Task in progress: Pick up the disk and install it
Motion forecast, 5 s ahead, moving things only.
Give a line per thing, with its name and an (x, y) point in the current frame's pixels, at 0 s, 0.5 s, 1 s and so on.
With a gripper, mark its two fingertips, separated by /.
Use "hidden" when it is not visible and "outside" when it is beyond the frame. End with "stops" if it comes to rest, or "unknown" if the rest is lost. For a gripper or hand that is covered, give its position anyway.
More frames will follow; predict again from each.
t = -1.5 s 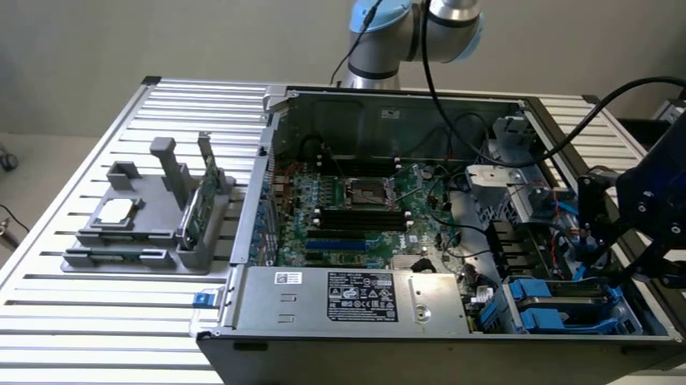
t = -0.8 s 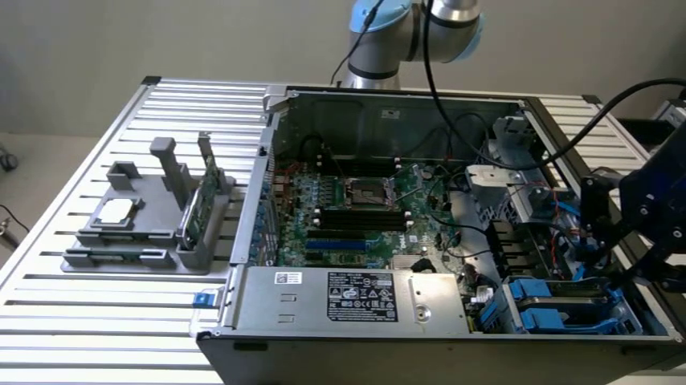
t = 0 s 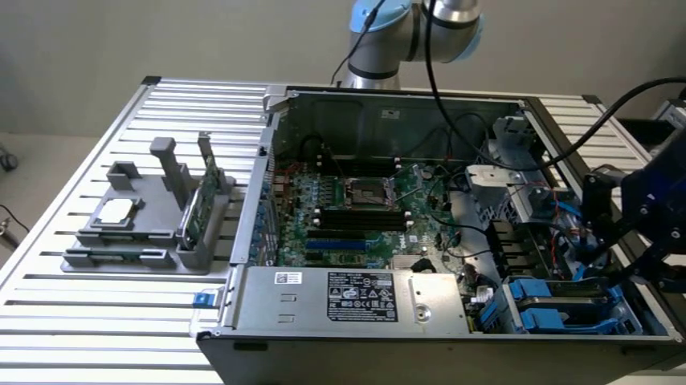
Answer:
black robot gripper: (580, 271)/(598, 290) (581, 272)/(598, 291) (582, 273)/(597, 292) (582, 274)/(597, 293) (582, 273)/(596, 292) (583, 272)/(596, 290) (584, 272)/(595, 289) (585, 271)/(595, 286) (586, 271)/(595, 282) (589, 268)/(597, 278) (592, 265)/(599, 274)

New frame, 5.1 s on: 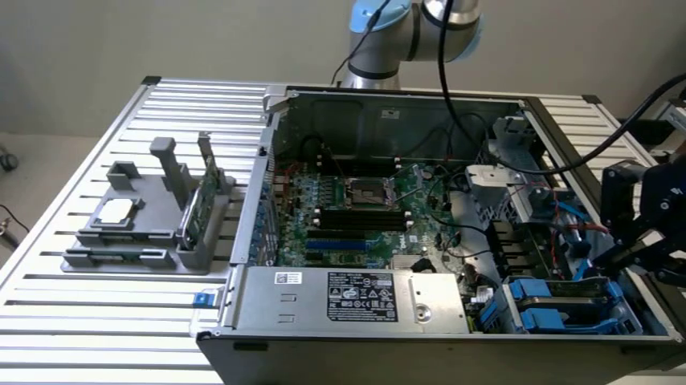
black robot gripper: (593, 264)/(599, 273) (589, 266)/(596, 275) (586, 268)/(593, 277) (583, 270)/(590, 279) (580, 272)/(587, 280) (579, 272)/(586, 281) (578, 272)/(585, 281) (577, 272)/(583, 281) (572, 273)/(580, 282) (568, 272)/(575, 282) (566, 271)/(573, 280)

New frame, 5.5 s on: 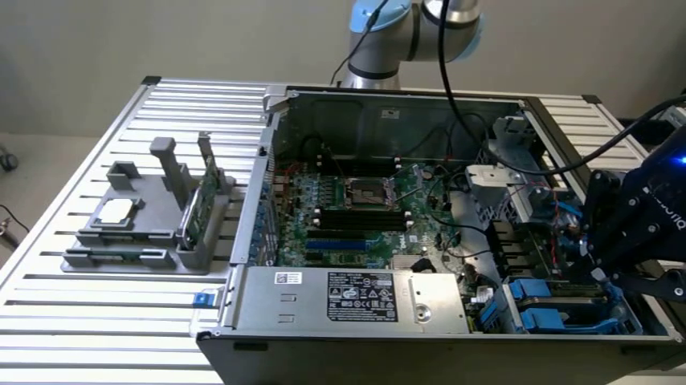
black robot gripper: (565, 269)/(572, 279) (564, 268)/(572, 278) (563, 266)/(571, 276) (563, 265)/(571, 275) (565, 264)/(572, 274) (571, 264)/(579, 276) (578, 263)/(588, 280) (582, 264)/(593, 283) stops

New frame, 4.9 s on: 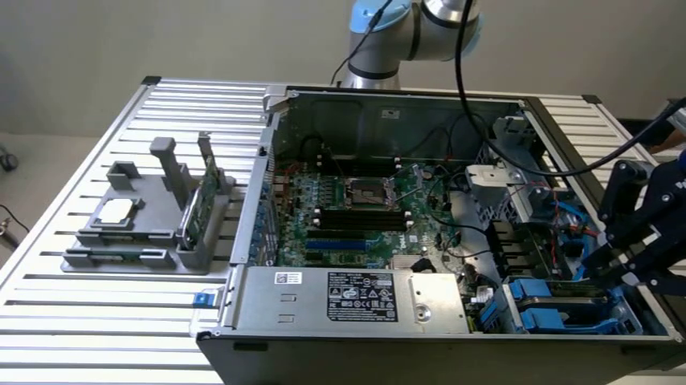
black robot gripper: (583, 264)/(595, 282) (582, 264)/(593, 282) (581, 264)/(592, 282) (580, 263)/(591, 282) (580, 263)/(591, 281) (581, 264)/(591, 281) (582, 264)/(591, 279) (581, 264)/(589, 276) (575, 263)/(582, 275) (571, 262)/(578, 274) (568, 262)/(576, 274)

